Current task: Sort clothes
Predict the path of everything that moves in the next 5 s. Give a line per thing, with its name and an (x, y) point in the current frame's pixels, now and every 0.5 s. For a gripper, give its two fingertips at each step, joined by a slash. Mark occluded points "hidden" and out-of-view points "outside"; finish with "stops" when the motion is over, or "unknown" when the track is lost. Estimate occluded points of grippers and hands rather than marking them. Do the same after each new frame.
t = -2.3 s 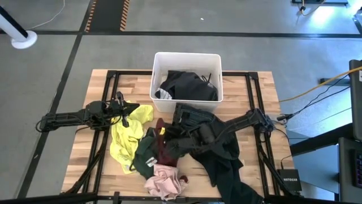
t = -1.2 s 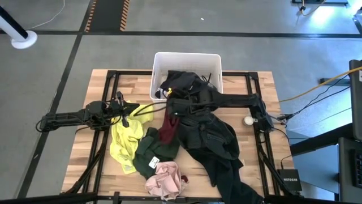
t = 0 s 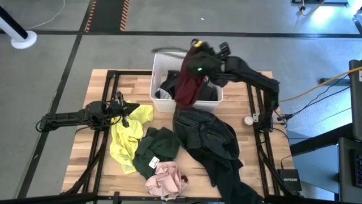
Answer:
maroon garment: (189, 76) (188, 80) (186, 83) (184, 86) stops
pink garment: (164, 180) (164, 180) (164, 180) (164, 180) (164, 180) (164, 180) (164, 180) (165, 178) (166, 176) (167, 168) (170, 134)
robot's right gripper: (202, 48)/(202, 48) (196, 47)/(196, 47) (181, 67)/(186, 63) (170, 99)/(175, 89) (170, 148)/(171, 136) (167, 167)/(167, 156) (169, 171)/(168, 161) (167, 175)/(167, 168) (167, 169)/(167, 168) (166, 155)/(166, 154) (164, 119)/(164, 118)

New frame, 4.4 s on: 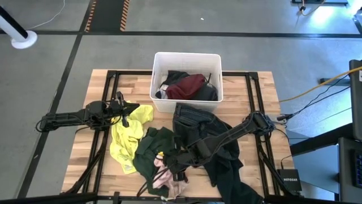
pink garment: (167, 175) (169, 141) (179, 102) (191, 72) (193, 86) stops
robot's right gripper: (167, 159)/(167, 158) (163, 130)/(163, 129) (177, 72)/(178, 71) (193, 51)/(194, 51) (187, 80)/(189, 79) (186, 82)/(192, 77) (178, 77)/(186, 70) (167, 110)/(173, 100) (158, 159)/(160, 148) (152, 168)/(153, 158) (152, 166)/(154, 155)

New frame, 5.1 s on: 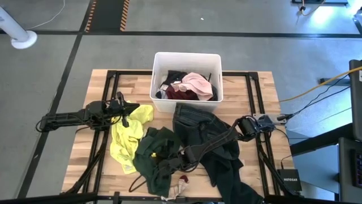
dark green sweater: (156, 158) (157, 156) (158, 154) (158, 154) (158, 154) (158, 153) (159, 142) (158, 111) (165, 80) (175, 65) (178, 71)
robot's right gripper: (154, 162)/(156, 152) (159, 159)/(162, 150) (163, 156)/(166, 147) (165, 154)/(166, 150) (165, 151)/(165, 151) (159, 149)/(159, 149) (159, 130)/(159, 130) (160, 103)/(160, 103) (171, 66)/(172, 65) (195, 35)/(196, 35) (199, 46)/(199, 46)

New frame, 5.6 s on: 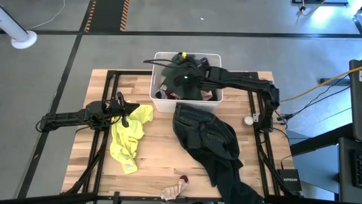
yellow shirt: (128, 135) (128, 135) (128, 135) (128, 135) (128, 135) (128, 135) (129, 135) (129, 135) (130, 136) (136, 140) (144, 149)
robot's right gripper: (184, 65)/(184, 65) (176, 74)/(181, 71) (157, 96)/(163, 86) (145, 139)/(147, 128) (136, 141)/(138, 131) (135, 140)/(138, 130) (140, 137)/(143, 128) (142, 135)/(143, 131) (144, 134)/(144, 134) (155, 148)/(155, 148) (169, 171)/(169, 170)

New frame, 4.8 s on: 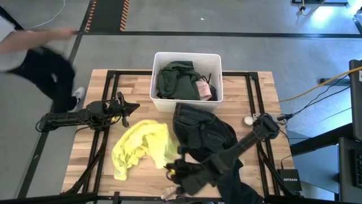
yellow shirt: (144, 146) (146, 153) (147, 156) (147, 156) (147, 155) (147, 155) (146, 153) (146, 152) (147, 152) (147, 160) (153, 147)
robot's right gripper: (164, 166)/(164, 166) (160, 159)/(160, 159) (139, 147)/(139, 144) (147, 155)/(148, 142) (147, 163)/(149, 150) (149, 153)/(151, 141) (148, 147)/(150, 135) (153, 147)/(154, 137) (156, 144)/(156, 143) (152, 152)/(152, 150) (150, 140)/(151, 138)

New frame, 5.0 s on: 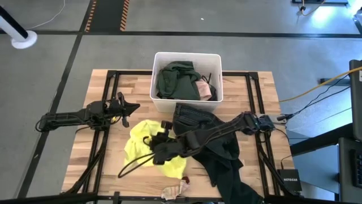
yellow shirt: (153, 147) (156, 115) (165, 74) (195, 50) (188, 76) (189, 81) stops
robot's left gripper: (140, 105)/(140, 105) (140, 105)/(140, 105) (140, 105)/(140, 105) (140, 105)/(140, 105) (140, 105)/(140, 105) (140, 105)/(140, 105) (140, 105)/(140, 105) (140, 106)/(140, 106) (140, 116)/(140, 116) (143, 123)/(143, 123) (149, 127)/(149, 128)
robot's right gripper: (150, 140)/(151, 138) (160, 107)/(162, 105) (176, 58)/(179, 56) (196, 39)/(198, 38) (188, 72)/(190, 71) (184, 80)/(190, 76) (176, 87)/(184, 79) (195, 133)/(201, 122) (221, 140)/(229, 134) (224, 135)/(232, 130) (215, 133)/(222, 128)

